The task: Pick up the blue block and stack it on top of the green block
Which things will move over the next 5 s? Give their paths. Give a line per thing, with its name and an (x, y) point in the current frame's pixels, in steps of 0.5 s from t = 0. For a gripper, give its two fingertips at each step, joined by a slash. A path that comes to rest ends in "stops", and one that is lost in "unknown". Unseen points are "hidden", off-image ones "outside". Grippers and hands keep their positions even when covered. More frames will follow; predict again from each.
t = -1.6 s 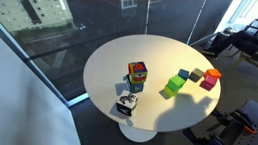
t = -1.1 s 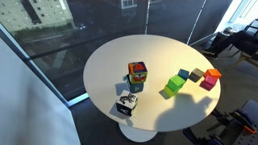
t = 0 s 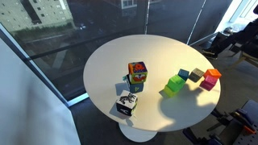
gripper: (246, 45)/(235, 52) (236, 44)/(227, 51) (233, 43)/(224, 50) (232, 44)/(224, 51) (223, 46)/(214, 52) (209, 51)/(201, 57) (200, 57)/(192, 64) (195, 63)/(188, 69) (191, 65)/(185, 72) (189, 66)/(183, 74) (188, 67)/(183, 75)

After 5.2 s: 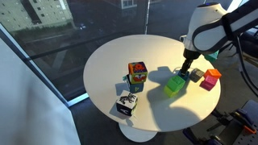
blue block: (183, 75) (183, 75) (183, 72) (184, 70) (184, 67) (186, 65) (184, 66) (181, 67) (180, 69) (179, 70) (177, 72)
gripper: (188, 68)/(183, 76) (187, 70)/(183, 78) (185, 72)/(182, 76) (185, 66)/(181, 71) (189, 63)/(183, 68) (192, 60)/(186, 65) (189, 62)/(183, 67) (187, 64)/(181, 68) (187, 64)/(181, 68) (185, 66)/(179, 71) (182, 68)/(176, 73)

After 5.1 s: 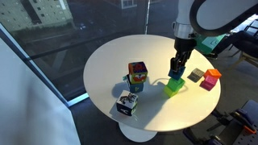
gripper: (182, 68)/(176, 74) (181, 70)/(175, 75) (181, 71)/(174, 77) (183, 71)/(177, 76) (184, 70)/(178, 75) (184, 71)/(178, 76) (184, 72)/(178, 77) (184, 73)/(178, 78) (186, 69)/(176, 79) (186, 67)/(175, 77) (186, 62)/(175, 71)

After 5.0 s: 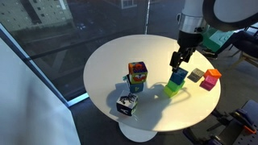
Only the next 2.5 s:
gripper: (186, 62)/(175, 71) (191, 57)/(179, 67) (204, 56)/(193, 66) (221, 51)/(209, 63) (235, 47)/(223, 59) (245, 45)/(234, 55)

